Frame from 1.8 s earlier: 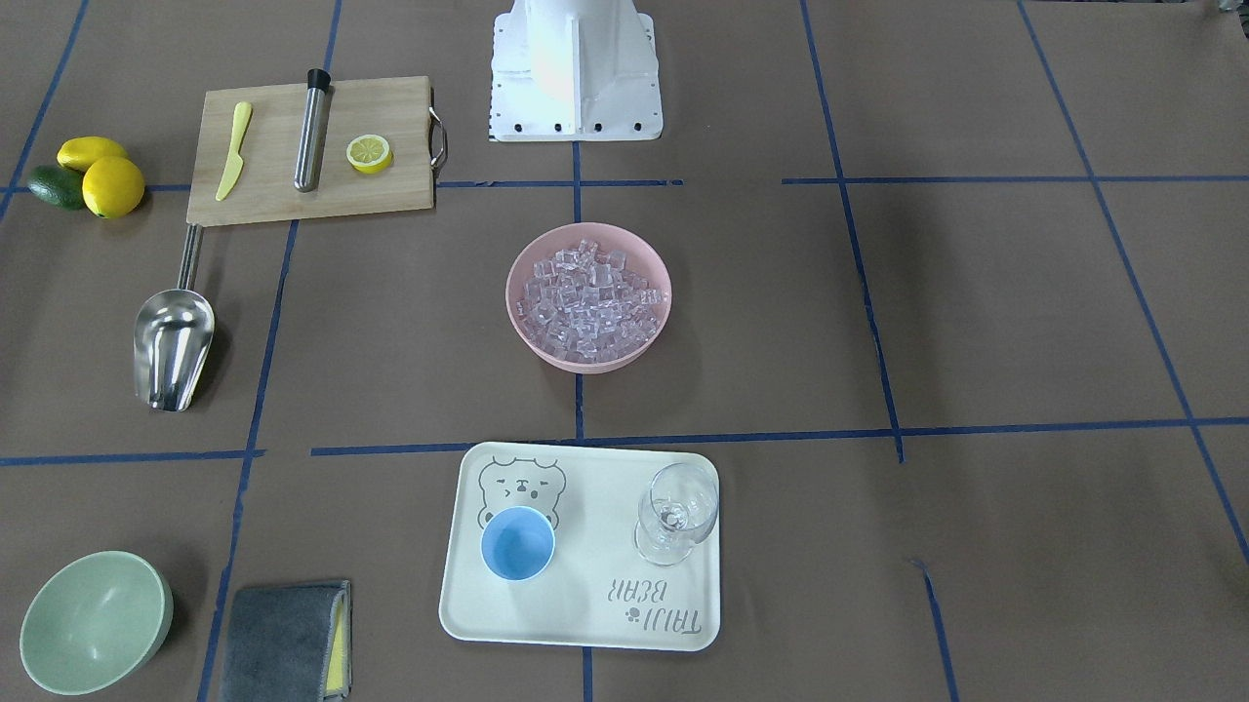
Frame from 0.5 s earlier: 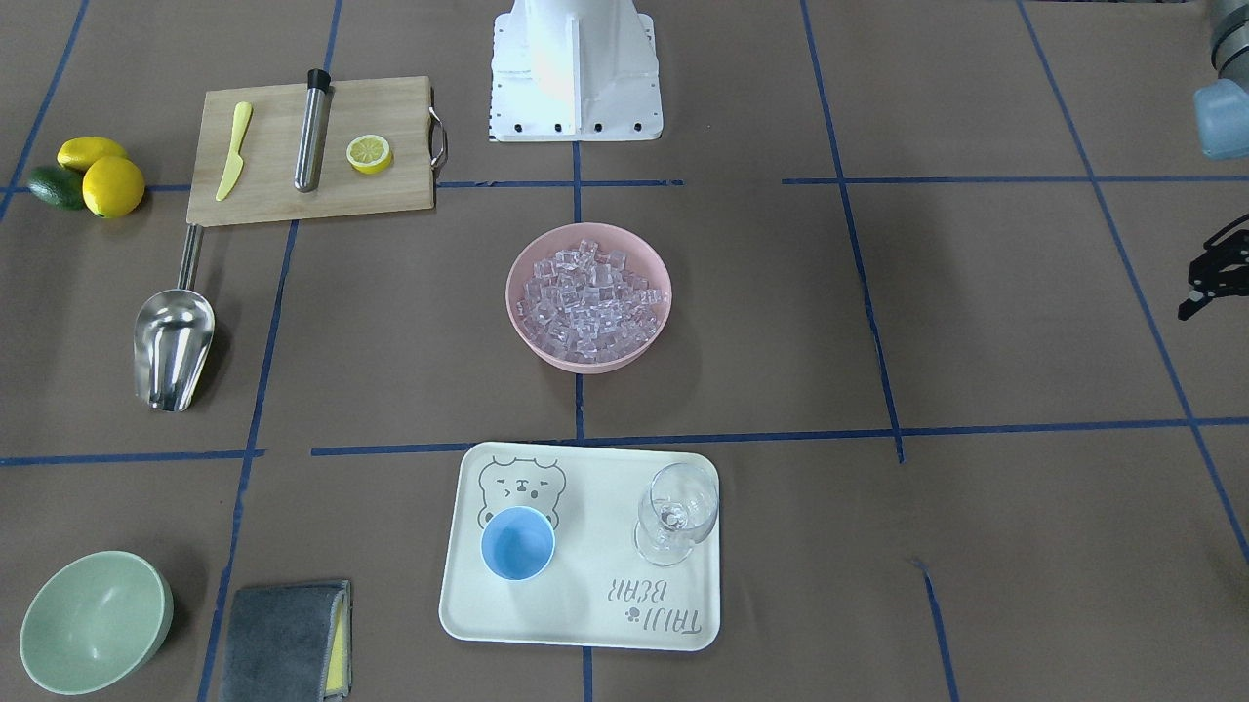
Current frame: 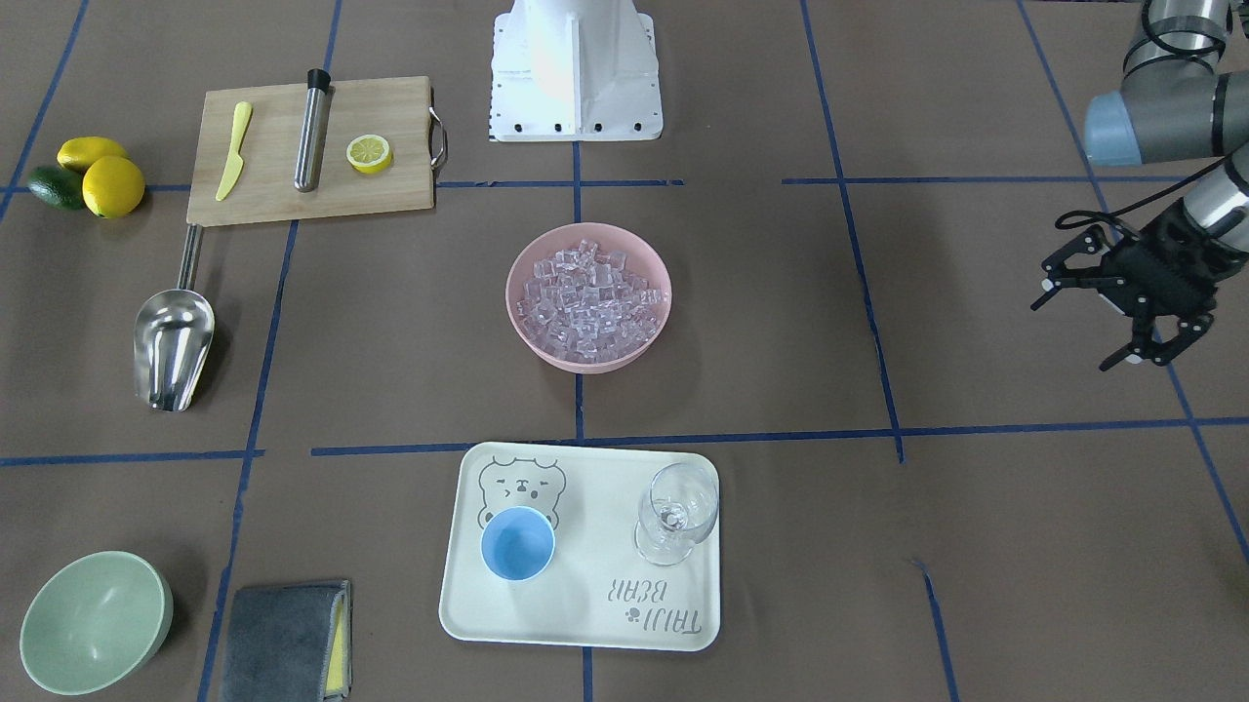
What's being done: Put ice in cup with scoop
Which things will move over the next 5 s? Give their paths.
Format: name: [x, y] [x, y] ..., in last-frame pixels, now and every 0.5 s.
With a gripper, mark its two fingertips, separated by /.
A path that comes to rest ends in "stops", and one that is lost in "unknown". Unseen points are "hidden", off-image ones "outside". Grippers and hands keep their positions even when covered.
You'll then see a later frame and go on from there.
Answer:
robot's left gripper: [1098, 363]/[1035, 310] [947, 359]/[906, 297] [812, 327]/[792, 264] [717, 295]/[712, 234] [703, 296]/[701, 236] [697, 299]/[695, 239] [695, 302]/[693, 242] [696, 304]/[694, 243] stops
robot's right gripper: outside [30, 348]/outside [88, 326]/[8, 334] [161, 301]/[86, 306] [204, 277]/[132, 277] [201, 277]/[132, 275] [223, 280]/[154, 277] [229, 280]/[165, 277] [213, 282]/[190, 281] [209, 279]/[193, 279] [216, 274]/[200, 274]

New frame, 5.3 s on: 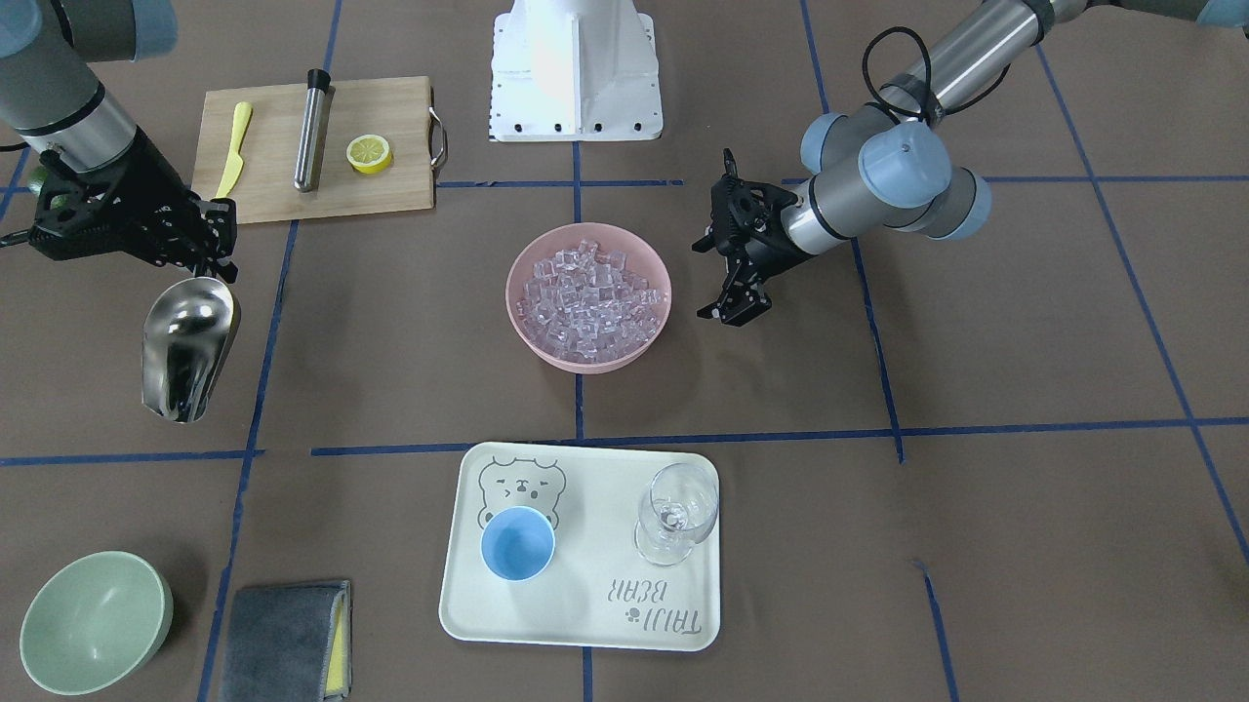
metal scoop: [191, 337] [243, 346] [296, 351] [360, 326] [386, 317] [411, 308] [434, 298] [455, 287] [476, 275] [485, 273] [491, 273]
robot's left gripper: [701, 314]/[695, 254] [701, 315]/[696, 255] [702, 316]/[696, 255] [703, 316]/[697, 256] [704, 317]/[697, 257] [704, 318]/[696, 257] [693, 326]/[683, 265] [687, 332]/[676, 270] stops
robot's right gripper: [235, 278]/[218, 281] [272, 293]/[253, 298] [317, 294]/[296, 301] [326, 280]/[308, 289] [346, 269]/[330, 281] [350, 272]/[337, 284] [350, 251]/[339, 264] [365, 228]/[358, 241] [398, 246]/[394, 261] [408, 237]/[405, 251] [425, 237]/[423, 251]

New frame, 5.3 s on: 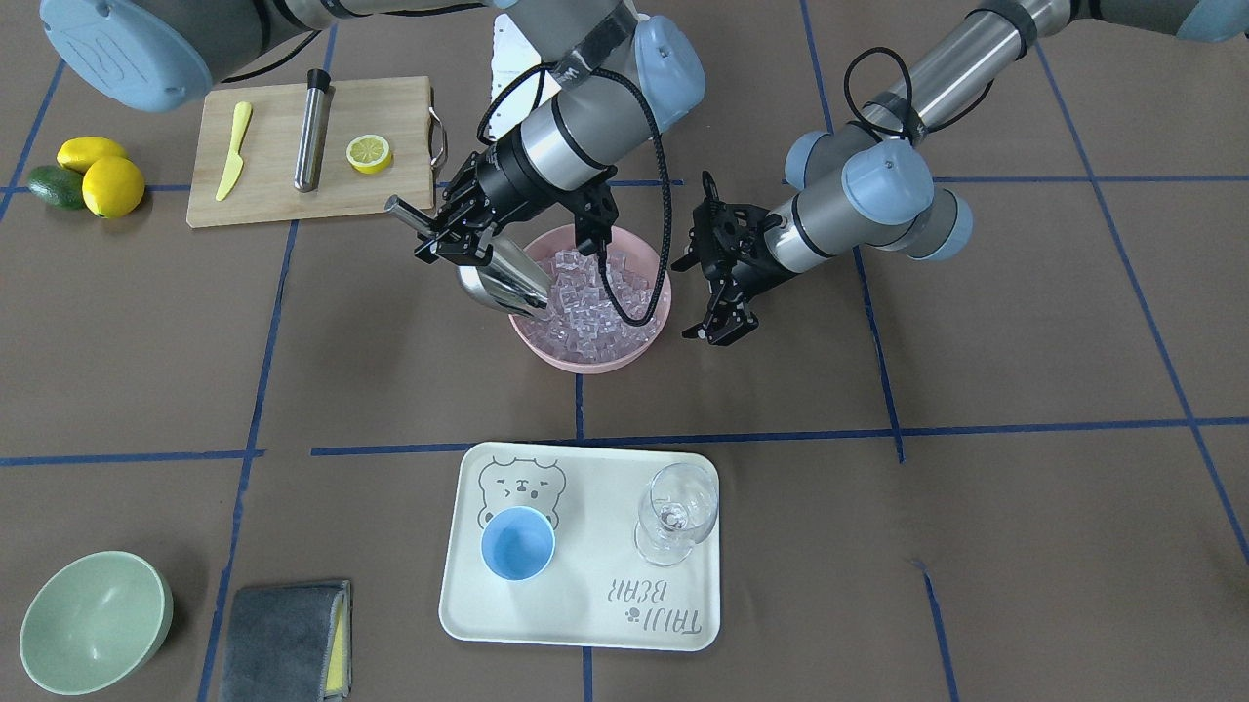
metal scoop: [496, 273] [500, 271] [504, 268] [511, 269] [521, 273] [532, 277] [539, 280] [543, 282] stops
robot's right gripper: [424, 242]/[422, 256] [430, 240]/[428, 255] [429, 241]/[429, 255] [436, 248]/[436, 262] [450, 259]/[450, 272] [456, 261]/[456, 275] [461, 270]/[461, 283] [468, 276]/[468, 289] [467, 290]/[467, 303] [464, 282]/[464, 295] [477, 285]/[477, 297]

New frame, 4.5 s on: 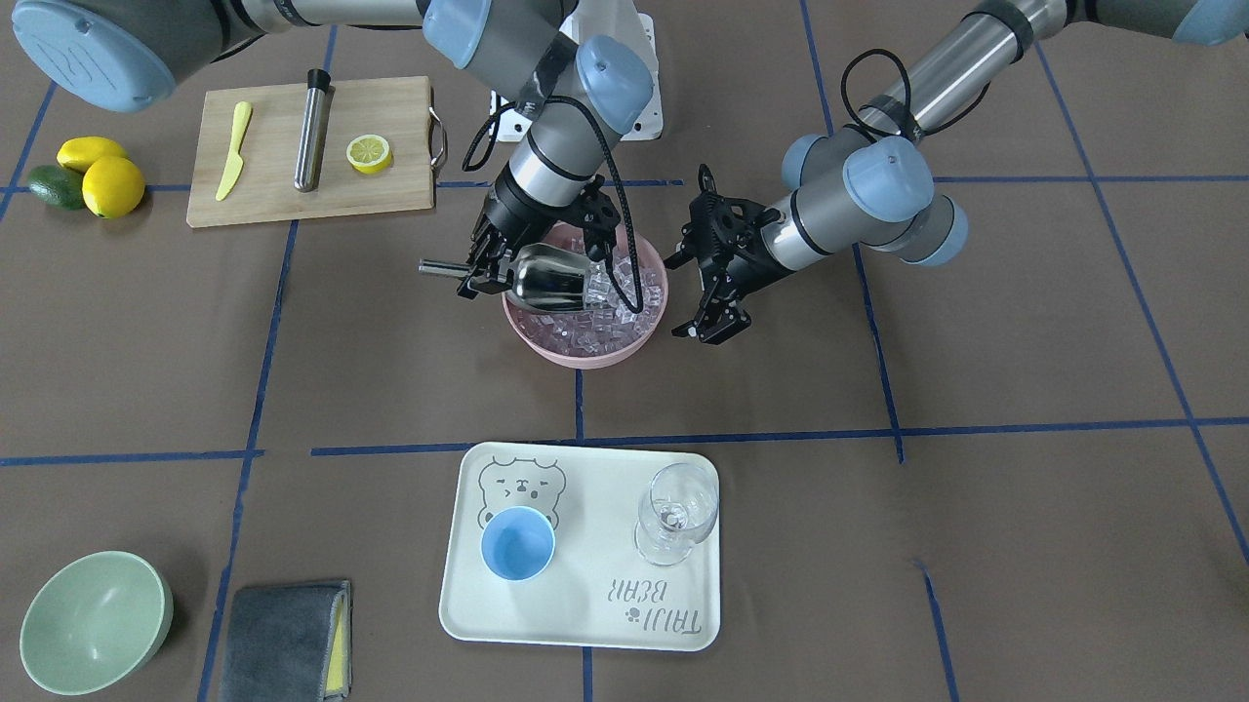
metal scoop: [541, 277] [550, 278] [558, 278] [552, 271] [541, 272] [526, 278] [488, 324] [449, 369] [419, 410] [404, 440] [390, 470]
robot's left gripper: [676, 333]/[666, 271] [677, 334]/[668, 272] [679, 336]/[670, 275] [680, 338]/[671, 277] [681, 340]/[670, 279] [694, 346]/[682, 285] [767, 378]/[744, 316] [867, 411]/[830, 349] [995, 426]/[938, 366] [1084, 417]/[1011, 362] [1218, 411]/[1126, 365]
robot's right gripper: [464, 282]/[464, 295] [478, 285]/[477, 297] [485, 288]/[484, 300] [476, 286]/[474, 298] [470, 286]/[467, 298] [452, 289]/[448, 303] [396, 296]/[388, 311] [335, 310]/[322, 324] [353, 370]/[337, 383] [323, 406]/[308, 421] [318, 405]/[302, 419]

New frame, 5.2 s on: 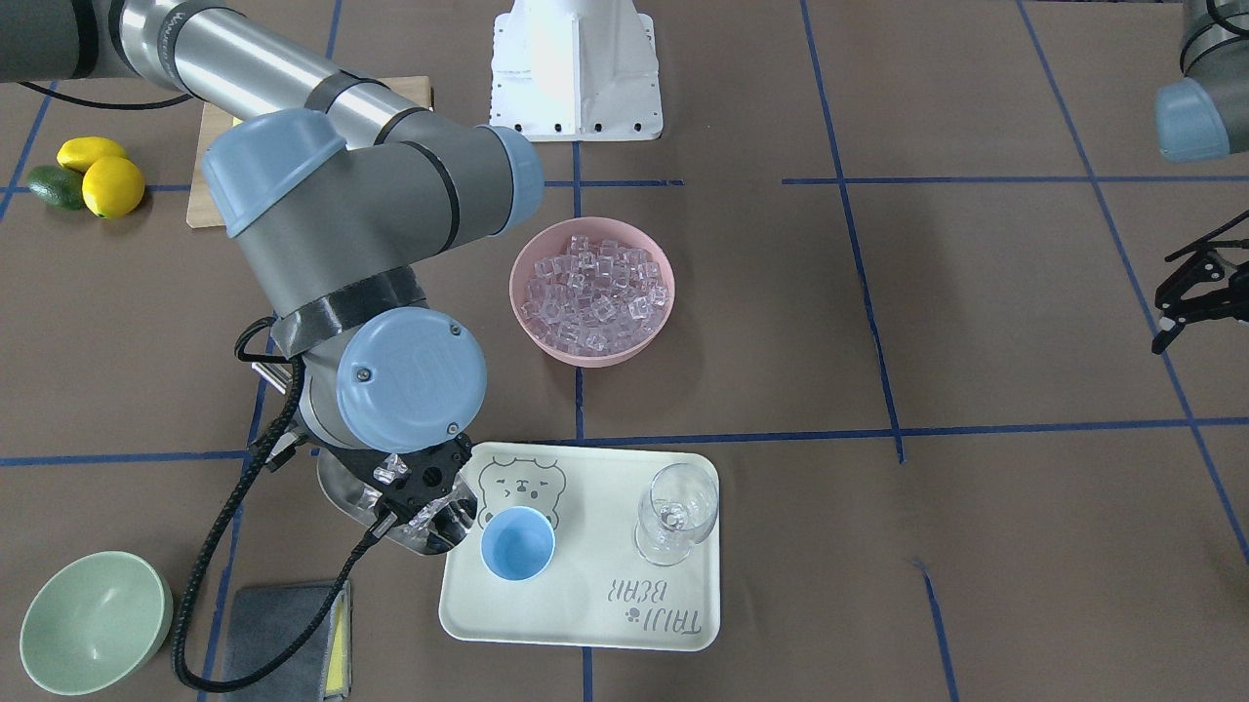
metal scoop: [384, 482] [392, 470] [400, 458] [404, 451] [405, 448] [379, 442] [301, 429] [224, 416] [149, 395] [101, 365] [115, 361]
robot's left gripper: [1247, 394]/[1151, 352] outside/[1181, 321] outside/[1184, 319] outside/[1182, 319] outside/[1182, 319] outside/[1181, 320] outside/[1182, 323] outside/[1185, 322] outside/[1189, 312] outside/[1233, 277] outside
robot's right gripper: [317, 399]/[301, 413] [346, 371]/[330, 385] [339, 360]/[324, 374] [337, 350]/[321, 363] [336, 350]/[320, 364] [341, 348]/[324, 362] [320, 352]/[300, 363] [208, 338]/[186, 347] [128, 298]/[106, 304] [92, 296]/[73, 301] [93, 311]/[75, 314]

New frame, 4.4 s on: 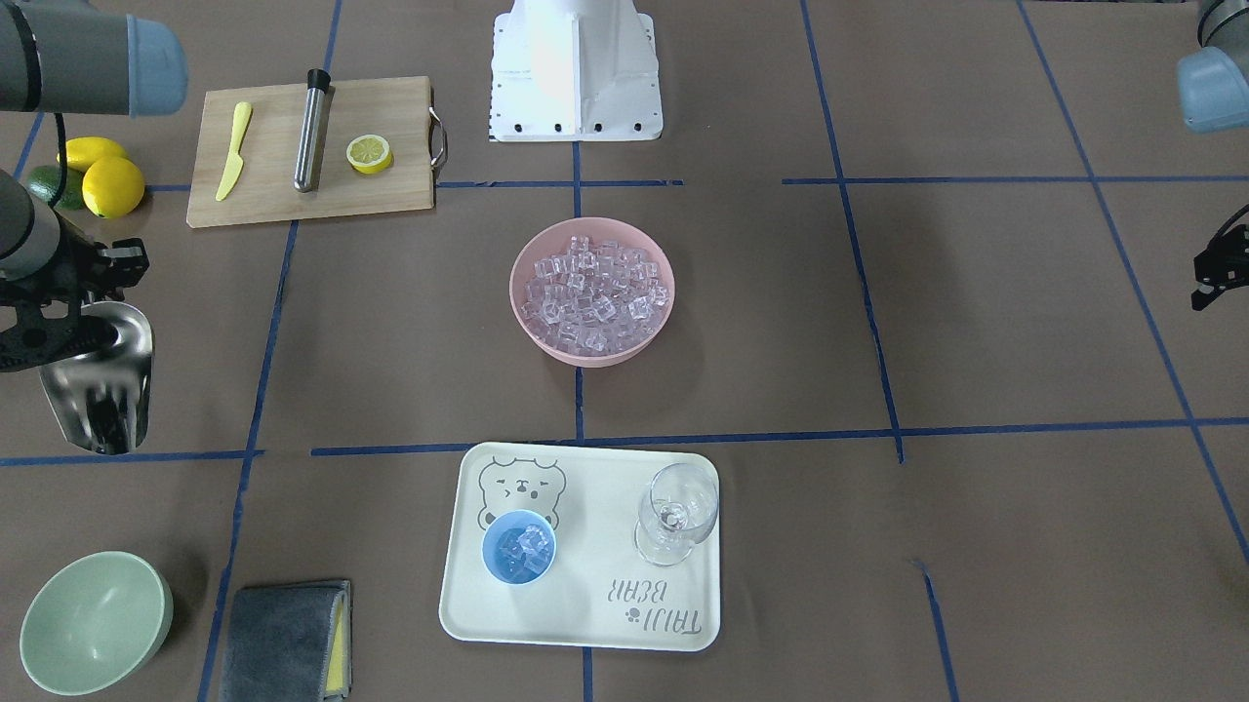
metal scoop: [98, 367] [112, 362] [126, 357] [141, 355] [156, 356] [170, 357] stops
robot's left gripper: outside/[1212, 288] outside outside outside outside outside outside outside outside outside outside
robot's right gripper: [101, 293]/[81, 299] [83, 306]/[65, 310] [152, 312]/[136, 315] [182, 302]/[165, 304] [186, 283]/[168, 285] [190, 286]/[145, 288] [176, 296]/[101, 295] [59, 329]/outside outside outside outside

